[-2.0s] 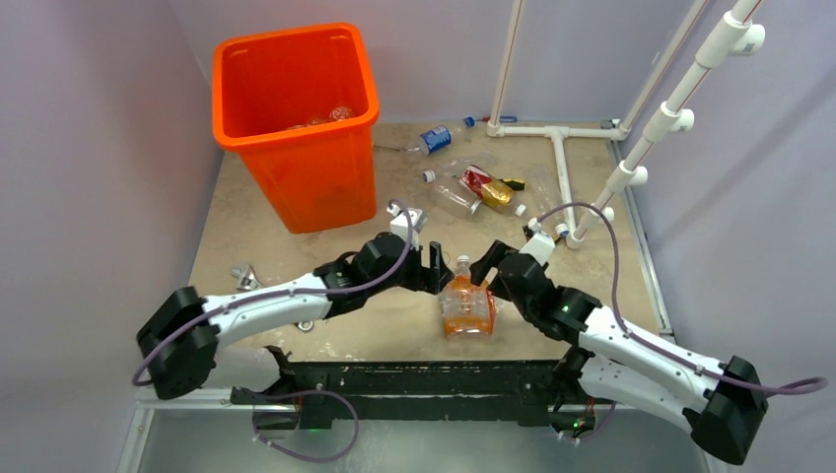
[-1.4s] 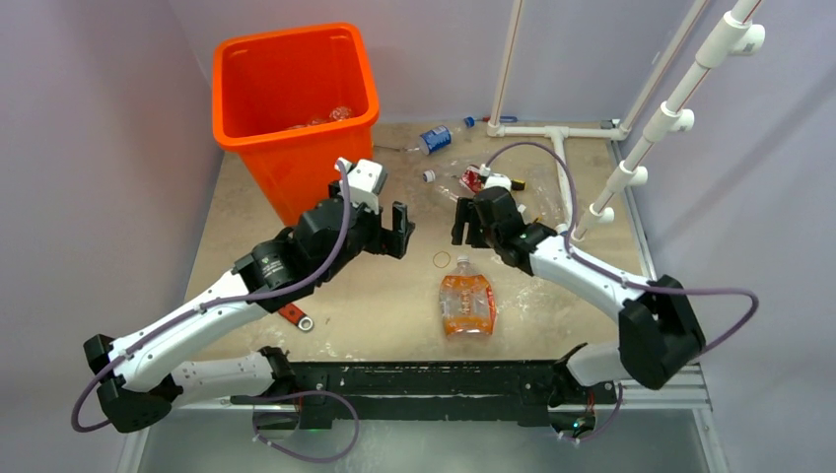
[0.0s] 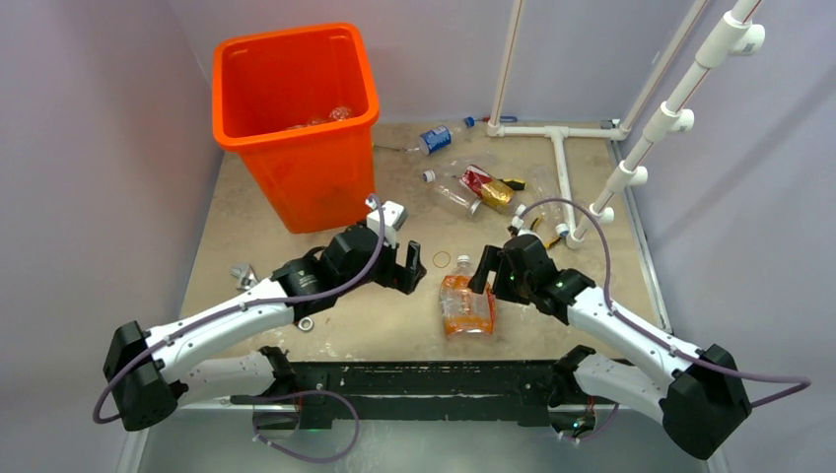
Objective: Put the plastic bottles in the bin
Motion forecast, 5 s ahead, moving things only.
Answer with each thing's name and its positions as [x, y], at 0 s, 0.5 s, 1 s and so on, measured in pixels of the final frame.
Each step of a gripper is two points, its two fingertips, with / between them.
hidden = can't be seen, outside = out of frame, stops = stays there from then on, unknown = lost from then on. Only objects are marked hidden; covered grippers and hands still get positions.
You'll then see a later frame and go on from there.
orange-labelled plastic bottle: [466, 301] [465, 299] [459, 291] [456, 265] [437, 263] [433, 250] [435, 249] [437, 256] [434, 259] [429, 264] [424, 268]
robot's left gripper: [391, 254]/[423, 270] [419, 294]/[444, 302] [428, 296]/[448, 303] [410, 243]/[442, 255] [407, 173]/[441, 206] [378, 177]/[412, 221] [378, 175]/[413, 211] [406, 186]/[426, 226] [405, 195]/[422, 239] [416, 202]/[431, 235] [424, 216]/[430, 232]
robot's right gripper: [470, 284]/[500, 291] [469, 297]/[489, 303] [472, 290]/[479, 292] [473, 261]/[480, 260] [459, 252]/[466, 245] [453, 241]/[460, 232] [456, 241]/[463, 232] [459, 250]/[466, 241] [452, 253]/[458, 244] [448, 255]/[454, 245] [443, 259]/[449, 249]

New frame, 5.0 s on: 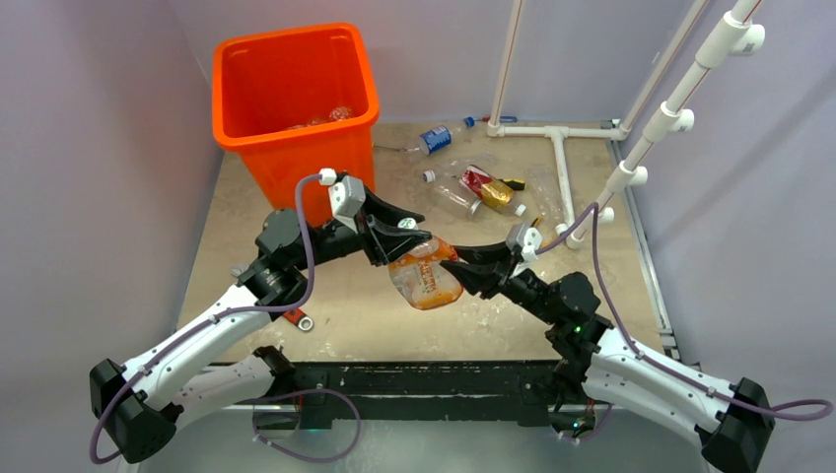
orange-labelled plastic bottle: [423, 268] [426, 267] [425, 265] [409, 224] [362, 107] hidden hidden [327, 97] stops
robot's left gripper: [425, 218]/[430, 231] [427, 218]/[432, 234] [428, 221]/[432, 234] [410, 189]/[417, 202] [316, 38]/[336, 46] [286, 15]/[304, 14] [260, 39]/[290, 32] [261, 39]/[299, 30] [233, 81]/[275, 69] [380, 162]/[414, 180] [397, 227]/[423, 247]
robot's right gripper: [443, 259]/[448, 249] [445, 258]/[451, 248] [440, 264]/[455, 241] [456, 259]/[479, 231] [462, 271]/[482, 251] [459, 276]/[481, 257] [459, 279]/[482, 261] [458, 279]/[481, 261] [447, 275]/[472, 261] [451, 268]/[482, 263] [453, 233]/[486, 237]

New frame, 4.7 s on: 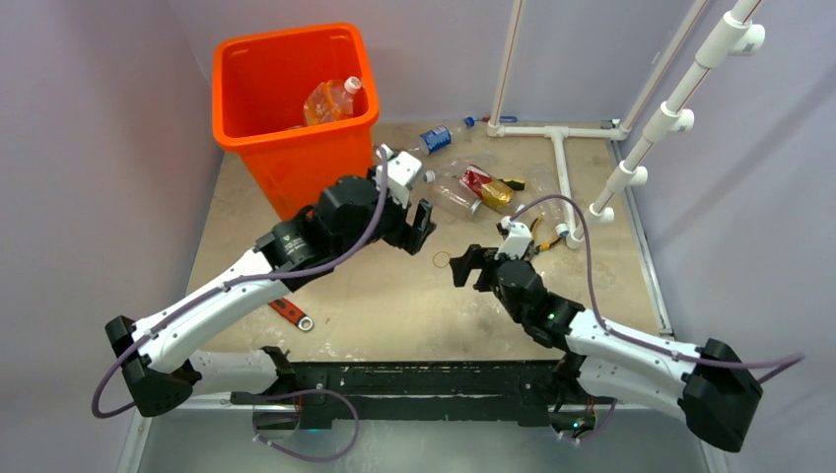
clear bottle with silver cap: [456, 197] [456, 197] [456, 197] [456, 197] [444, 223] [429, 257] [413, 290] [412, 315] [422, 318] stops
robot's left gripper: [404, 202]/[433, 223] [389, 230]/[414, 250] [385, 240]/[409, 259] [382, 239]/[407, 257] [382, 239]/[407, 258] [380, 237]/[405, 254] [358, 219]/[386, 232] [373, 226]/[398, 240] [376, 232]/[401, 245] [382, 243]/[406, 256] [392, 251]/[415, 262]
robot's right gripper: [452, 259]/[485, 258] [456, 211]/[487, 218] [449, 190]/[482, 194] [437, 190]/[470, 189] [440, 205]/[470, 202] [435, 216]/[465, 209] [409, 299]/[432, 277] [410, 337]/[431, 313] [413, 329]/[439, 310] [416, 320]/[448, 300] [415, 330]/[426, 319]

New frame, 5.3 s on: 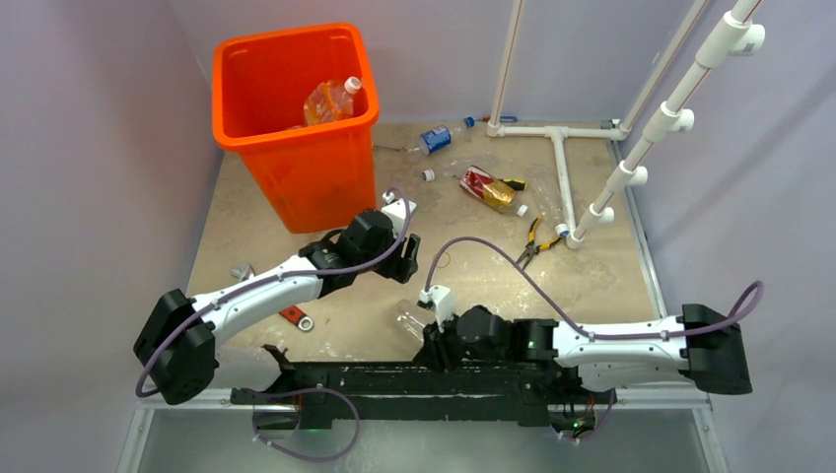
clear bottle with silver cap: [421, 324] [421, 321] [430, 315] [433, 323] [430, 321] [426, 315] [426, 318] [430, 328] [421, 323] [430, 325] [440, 324]
robot's left gripper: [394, 256]/[415, 267] [399, 272]/[415, 280] [404, 286]/[418, 294] [410, 290]/[422, 297] [416, 292]/[427, 298] [421, 285]/[431, 291] [422, 290]/[430, 295] [402, 300]/[415, 305] [390, 288]/[412, 293] [364, 267]/[389, 265] [364, 273]/[388, 272]
robot's right gripper: [414, 359]/[420, 351] [421, 359]/[430, 354] [420, 348]/[446, 342] [422, 335]/[451, 335] [421, 322]/[451, 324] [420, 307]/[450, 310] [422, 304]/[452, 309] [419, 302]/[449, 305] [418, 295]/[448, 296] [415, 311]/[446, 316] [411, 315]/[439, 318]

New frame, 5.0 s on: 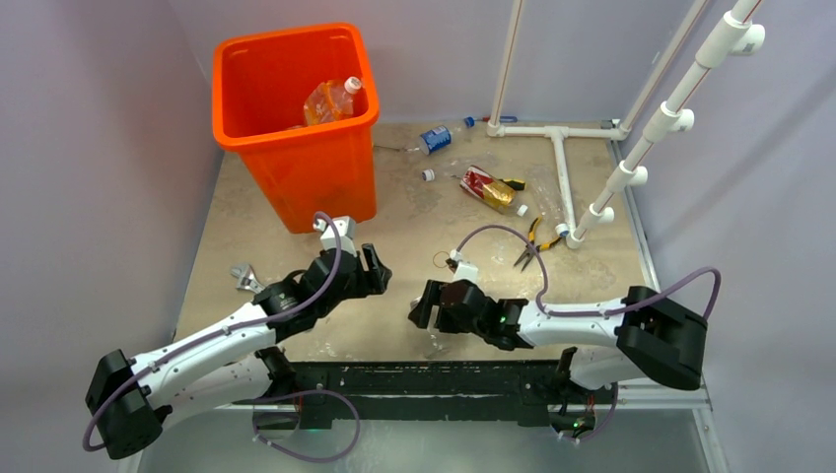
clear bottle with silver cap: [440, 324] [437, 309] [440, 295] [445, 284] [448, 281] [446, 281] stops
robot's left gripper: [364, 273]/[388, 272] [375, 236]/[401, 239] [390, 200]/[414, 229] [431, 249]/[440, 285] [434, 245]/[440, 278] [431, 252]/[441, 282] [433, 256]/[442, 285] stops
robot's right gripper: [411, 315]/[439, 318] [415, 304]/[438, 293] [420, 297]/[439, 269] [424, 293]/[445, 262] [429, 291]/[450, 260] [426, 293]/[446, 262] stops

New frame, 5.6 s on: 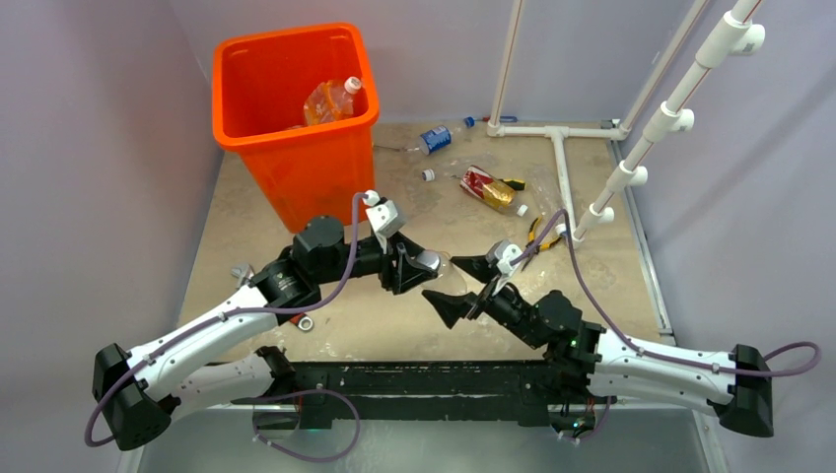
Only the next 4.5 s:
clear bottle with silver cap: [441, 274] [435, 259] [419, 221] [391, 148] [338, 60] hidden hidden hidden [268, 132] [268, 132]
robot's left gripper: [427, 253]/[436, 271] [420, 243]/[431, 261] [399, 201]/[414, 221] [355, 137]/[380, 152] [318, 36]/[353, 38] [255, 50]/[283, 43] [291, 88]/[314, 82] [288, 80]/[339, 72] [389, 190]/[426, 210] [370, 217]/[405, 237]
robot's right gripper: [424, 290]/[450, 258] [454, 275]/[480, 248] [463, 274]/[483, 251] [452, 295]/[471, 264] [424, 299]/[448, 273] [447, 269]/[480, 261] [476, 243]/[512, 252] [478, 244]/[516, 253] [468, 210]/[506, 221] [479, 186]/[514, 197]

